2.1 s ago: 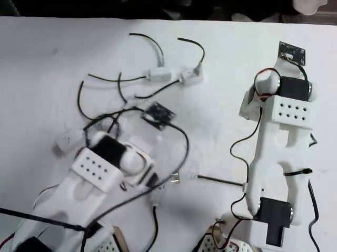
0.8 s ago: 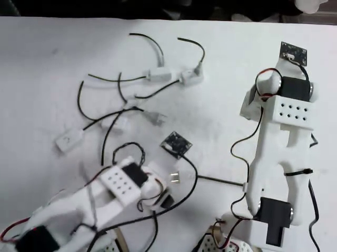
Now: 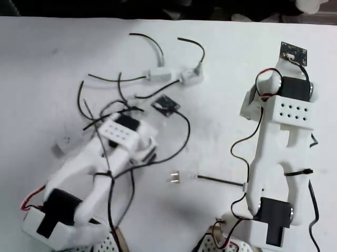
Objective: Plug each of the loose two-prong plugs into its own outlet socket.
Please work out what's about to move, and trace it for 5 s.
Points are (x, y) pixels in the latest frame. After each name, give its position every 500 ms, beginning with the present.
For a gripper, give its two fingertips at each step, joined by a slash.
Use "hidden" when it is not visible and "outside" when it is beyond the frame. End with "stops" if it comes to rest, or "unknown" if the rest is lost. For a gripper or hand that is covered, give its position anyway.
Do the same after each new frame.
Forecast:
left gripper: (147, 162)/(130, 154) (132, 153)/(114, 143) (126, 153)/(112, 143) (131, 155)/(118, 145) (136, 157)/(124, 147) (141, 160)/(130, 150) (143, 167)/(132, 156) (145, 174)/(133, 162) (146, 180)/(134, 166) (144, 180)/(131, 162) (149, 171)/(136, 154)

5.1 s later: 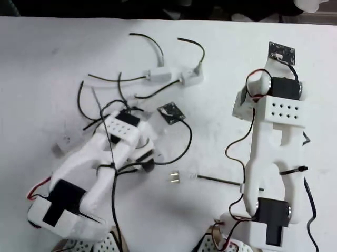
white outlet socket with black cord: (151, 160) (146, 153) stops
left gripper: (150, 168)/(138, 152) (147, 159)/(138, 148) (140, 156)/(129, 145) (118, 157)/(106, 150) (114, 159)/(103, 152) stops
right gripper: (246, 118)/(258, 120) (246, 118)/(258, 120) (242, 123)/(253, 125) (219, 148)/(230, 149) (218, 163)/(230, 165) (231, 171)/(245, 175) (234, 179)/(246, 185) (235, 177)/(242, 183) (236, 170)/(240, 175) (234, 159)/(237, 163) (214, 157)/(221, 164)

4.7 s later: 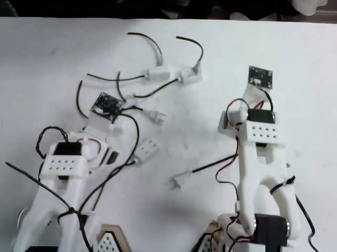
white two-prong plug with black cord: (183, 178) (183, 178) (182, 176) (181, 174) (191, 165) (202, 157) stops
right gripper: (233, 154)/(236, 158) (201, 159)/(211, 168) (192, 163)/(202, 172) (183, 166)/(193, 175) (189, 159)/(200, 166) (198, 152)/(211, 155) (197, 155)/(212, 154) (195, 158)/(212, 156) (195, 160)/(212, 158) (198, 163)/(212, 159) (200, 166)/(212, 161)

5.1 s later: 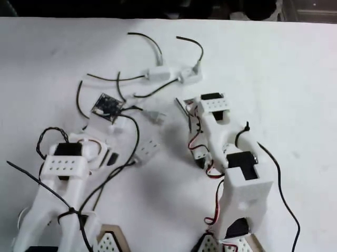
white two-prong plug with black cord: (206, 159) (205, 152) (203, 153) hidden hidden hidden hidden hidden hidden hidden hidden
left gripper: (114, 160)/(102, 153) (114, 160)/(102, 153) (114, 160)/(102, 153) (131, 153)/(119, 145) (143, 149)/(130, 141) (147, 151)/(135, 142) (147, 152)/(135, 143) (143, 149)/(131, 140) (140, 146)/(127, 138) (138, 153)/(126, 144) (137, 150)/(124, 142)
right gripper: (202, 166)/(213, 161) (199, 158)/(211, 154) (196, 157)/(209, 151) (169, 163)/(180, 155) (152, 168)/(163, 158) (154, 169)/(164, 160) (153, 168)/(163, 159) (151, 167)/(161, 158) (150, 166)/(160, 157) (152, 161)/(162, 152) (150, 163)/(161, 153)

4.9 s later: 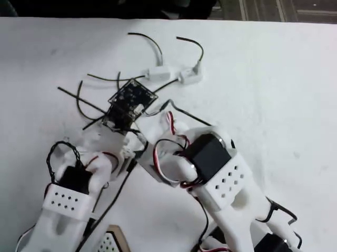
white two-prong plug with black cord: hidden (147, 161) (149, 163) hidden (150, 166) (160, 159) (171, 153) (164, 145) (154, 141) (152, 141) (152, 137)
left gripper: (138, 153)/(126, 144) (132, 136)/(117, 131) (137, 139)/(121, 133) (141, 144)/(122, 132) (135, 145)/(114, 129) (114, 135)/(93, 128) (96, 132)/(78, 134) (89, 139)/(76, 142) (87, 141)/(74, 143) stops
right gripper: (152, 161)/(162, 152) (145, 169)/(156, 160) (146, 169)/(157, 160) (146, 170)/(157, 160) (145, 170)/(156, 161) (155, 164)/(166, 155) (166, 157)/(177, 149) (156, 144)/(169, 138) (144, 138)/(158, 133) stops

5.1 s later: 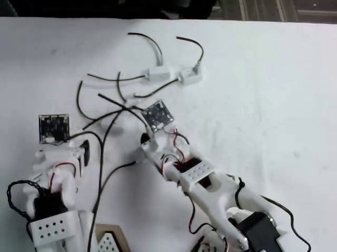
white outlet socket with black cord: (146, 151) (146, 151) (146, 151) (147, 152) (148, 154) (154, 165) hidden hidden hidden hidden hidden
white two-prong plug with black cord: (151, 135) (149, 134) (149, 134) (149, 134) (151, 136) (157, 144) (155, 150) (151, 155) (150, 159) (152, 162) (154, 163)
left gripper: (87, 141)/(74, 143) (87, 141)/(74, 143) (87, 141)/(74, 143) (87, 141)/(74, 143) (87, 141)/(74, 143) (87, 141)/(74, 143) (97, 135)/(78, 136) (109, 127)/(84, 127) (136, 134)/(109, 129) (146, 142)/(120, 133) (138, 139)/(109, 133)
right gripper: (143, 136)/(156, 131) (142, 134)/(155, 129) (142, 134)/(155, 129) (142, 135)/(155, 130) (143, 137)/(157, 131) (150, 147)/(162, 140) (147, 152)/(159, 145) (141, 155)/(154, 147) (139, 158)/(152, 150) (140, 160)/(153, 152) (141, 160)/(155, 153)

